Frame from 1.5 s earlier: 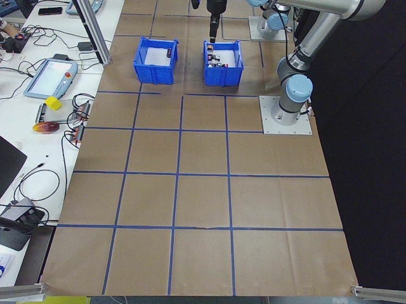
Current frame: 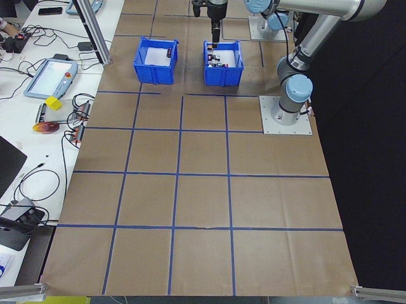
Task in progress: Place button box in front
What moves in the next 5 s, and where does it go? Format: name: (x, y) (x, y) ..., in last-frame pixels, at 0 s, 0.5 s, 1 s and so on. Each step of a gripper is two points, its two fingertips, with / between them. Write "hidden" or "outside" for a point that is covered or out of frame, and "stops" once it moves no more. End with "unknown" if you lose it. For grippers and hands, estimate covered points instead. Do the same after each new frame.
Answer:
left gripper: outside outside outside outside outside outside (157, 30)/(174, 31) (161, 41)/(179, 41) (166, 53)/(184, 51) (167, 53)/(181, 52) (169, 53)/(177, 52)
right gripper: (215, 43)/(215, 48) (222, 44)/(229, 49) (229, 44)/(244, 51) (233, 46)/(250, 52) (232, 49)/(250, 53) (232, 53)/(250, 53) (232, 56)/(249, 55) (232, 58)/(247, 58) (232, 61)/(246, 61) (234, 58)/(244, 58) (237, 56)/(243, 56)

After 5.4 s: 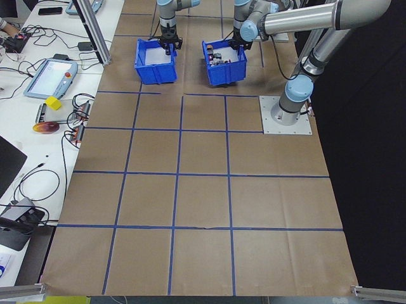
blue bin with several buttons: (225, 62) (225, 60) (217, 60) (193, 54) (173, 51) (165, 55) (161, 57) stops
nearly empty blue bin: (156, 61) (149, 49) (143, 22) (150, 8) (159, 2) (168, 1) (177, 1) (185, 1) (192, 5) (198, 13) (203, 21)
left gripper: (171, 53)/(174, 53) (163, 39)/(166, 39) (157, 12)/(160, 12) outside outside outside outside outside outside outside (221, 17)/(225, 17)
right gripper: (239, 54)/(242, 54) (239, 52)/(242, 52) (232, 52)/(236, 52) (209, 49)/(212, 49) (189, 47)/(192, 47) (180, 50)/(184, 50) (175, 52)/(179, 52) (173, 52)/(179, 53) (178, 50)/(182, 51) (187, 45)/(189, 48) (196, 41)/(196, 45)

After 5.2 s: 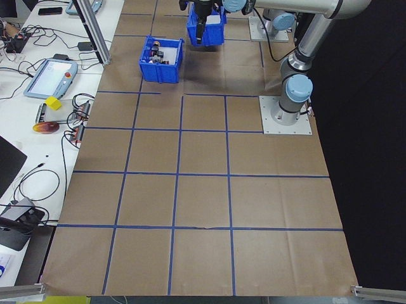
nearly empty blue bin: (206, 25) (209, 38) (212, 50) stops
left gripper: (221, 17)/(225, 17) (225, 31)/(228, 31) (228, 43)/(231, 43) (224, 41)/(233, 42) (221, 39)/(236, 41) (215, 30)/(231, 32) (208, 18)/(223, 19) outside outside outside outside

